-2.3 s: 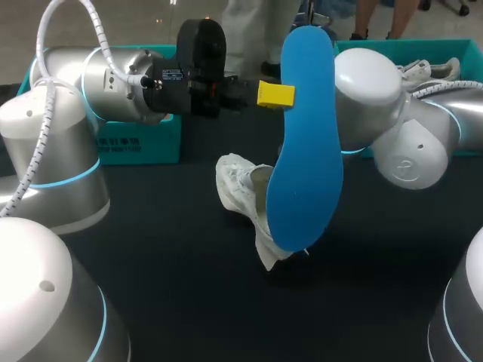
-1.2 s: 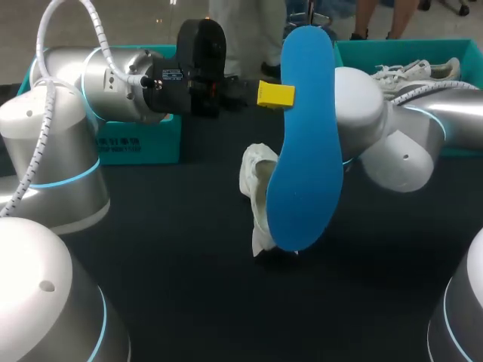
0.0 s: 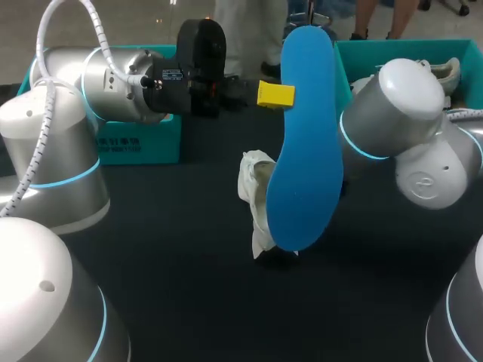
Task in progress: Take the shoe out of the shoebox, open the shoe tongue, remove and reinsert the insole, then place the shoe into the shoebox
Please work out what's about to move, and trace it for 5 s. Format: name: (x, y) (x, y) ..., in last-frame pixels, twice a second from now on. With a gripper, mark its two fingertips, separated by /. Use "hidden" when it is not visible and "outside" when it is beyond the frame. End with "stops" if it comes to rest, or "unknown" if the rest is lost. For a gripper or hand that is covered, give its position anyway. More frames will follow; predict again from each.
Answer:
blue and black insole: (306, 145) (306, 145) (306, 145) (306, 145) (306, 145) (304, 143) (301, 142) (289, 132) (284, 131) (285, 131) (288, 132)
robot's left gripper: (292, 96)/(291, 96) (292, 96)/(291, 96) (292, 96)/(291, 96) (292, 96)/(291, 96) (292, 96)/(291, 96) (292, 96)/(291, 96) (292, 96)/(291, 96) (280, 103)/(279, 104) (275, 108)/(274, 109) (275, 107)/(274, 109) (280, 121)/(279, 123)
robot's right gripper: (271, 208)/(306, 209) (279, 207)/(312, 209) (274, 190)/(303, 198) (285, 161)/(305, 180) (305, 135)/(313, 161) (313, 117)/(317, 145) (313, 113)/(316, 142) stops

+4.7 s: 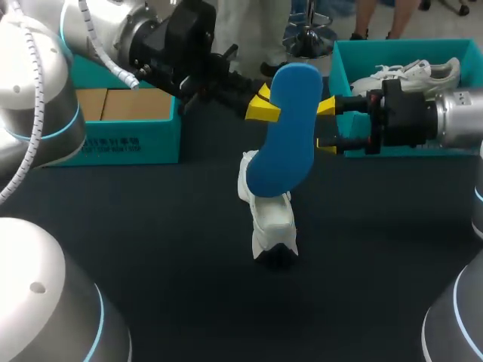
blue and black insole: (286, 131) (289, 133) (287, 140) (285, 146) (283, 146) (281, 142) (281, 140) (287, 138) (294, 136) (294, 131) (298, 132)
robot's left gripper: (277, 111)/(276, 113) (279, 123)/(278, 125) (273, 131)/(273, 133) (270, 138)/(269, 140) (269, 143)/(268, 145) (268, 150)/(268, 151) (269, 147)/(268, 148) (279, 149)/(279, 150) (286, 149)/(286, 150) (288, 150)/(287, 151) (288, 142)/(275, 161)
robot's right gripper: (314, 112)/(317, 142) (314, 112)/(317, 142) (313, 112)/(317, 142) (313, 112)/(317, 142) (313, 112)/(317, 142) (313, 112)/(317, 142) (312, 113)/(315, 143) (304, 111)/(307, 141) (297, 112)/(299, 132) (297, 123)/(297, 124) (301, 126)/(301, 127)

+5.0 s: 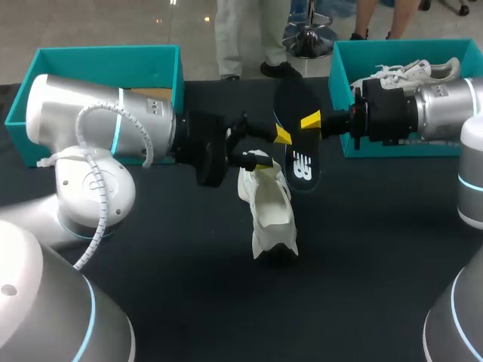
blue and black insole: (298, 132) (297, 138) (292, 144) (287, 147) (281, 148) (277, 148) (278, 147) (280, 147) (286, 145) (288, 144) (292, 143)
robot's left gripper: (288, 142)/(275, 161) (281, 128)/(254, 158) (279, 124)/(243, 149) (277, 115)/(235, 133) (282, 109)/(236, 118) (291, 105)/(244, 108) (297, 101)/(250, 103) (296, 104)/(249, 108) (296, 104)/(249, 108) (295, 104)/(248, 108) (294, 104)/(249, 114)
robot's right gripper: (301, 126)/(301, 127) (299, 131)/(300, 133) (294, 136)/(294, 138) (288, 139)/(289, 141) (284, 140)/(285, 141) (278, 142)/(278, 144) (281, 140)/(282, 142) (283, 140)/(283, 142) (288, 138)/(289, 140) (289, 137)/(289, 139) (294, 136)/(294, 138)

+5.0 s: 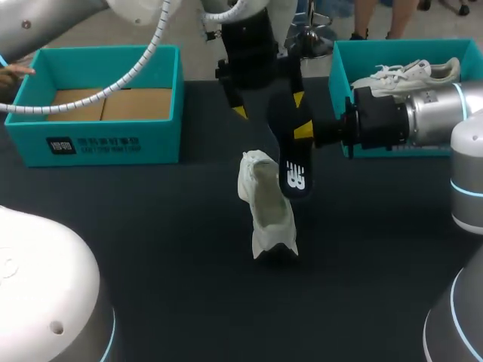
blue and black insole: (292, 143) (295, 141) (297, 142) (300, 144) (301, 143) (303, 140) (302, 139) (300, 139) (298, 139) (296, 140) (293, 141)
robot's left gripper: (294, 104)/(249, 114) (289, 102)/(249, 120) (288, 96)/(254, 119) (284, 99)/(255, 124) (283, 95)/(257, 123) (281, 104)/(262, 134) (286, 106)/(274, 135) (290, 116)/(286, 130) (296, 119)/(295, 127) (296, 123)/(296, 126) (291, 123)/(291, 125)
robot's right gripper: (294, 136)/(294, 138) (298, 135)/(298, 137) (300, 135)/(300, 136) (302, 136)/(302, 138) (303, 136)/(304, 137) (306, 131)/(306, 133) (302, 133)/(302, 134) (300, 131)/(300, 133) (300, 132)/(300, 134) (301, 131)/(301, 136) (313, 123)/(319, 152)

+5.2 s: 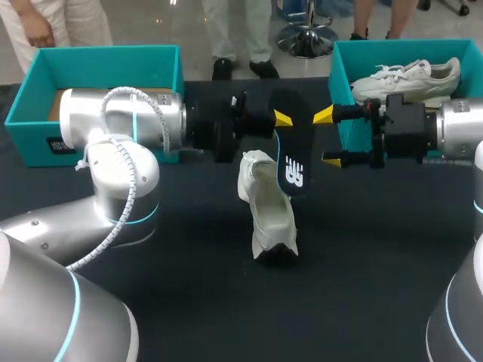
blue and black insole: (292, 141) (293, 143) (293, 144) (292, 142) (293, 142) (292, 143) (286, 148) (281, 154) (275, 160) (266, 168) (265, 173)
robot's left gripper: (290, 124)/(290, 126) (291, 126)/(290, 129) (291, 126)/(290, 128) (290, 125)/(289, 127) (289, 124)/(288, 126) (291, 124)/(290, 127) (289, 126)/(289, 129) (291, 133)/(291, 136) (273, 149)/(272, 152) (266, 162)/(265, 165) (265, 163)/(265, 166)
robot's right gripper: (314, 122)/(321, 155) (327, 134)/(338, 164) (356, 144)/(369, 172) (370, 153)/(389, 179) (377, 163)/(396, 191) stops

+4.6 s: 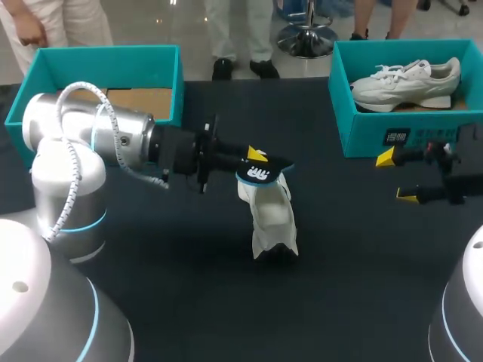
blue and black insole: (264, 170) (265, 174) (261, 185) (262, 200) (263, 200) (263, 194) (264, 195) (265, 198) (266, 200) (268, 202) (270, 203)
robot's left gripper: (266, 162)/(265, 165) (267, 167)/(266, 170) (263, 184)/(263, 188) (267, 200)/(267, 203) (269, 199)/(268, 202) (262, 194)/(261, 197) (263, 196)/(263, 199) (266, 198)/(265, 201) (263, 201)/(262, 204) (265, 203)/(264, 206) (270, 202)/(270, 205)

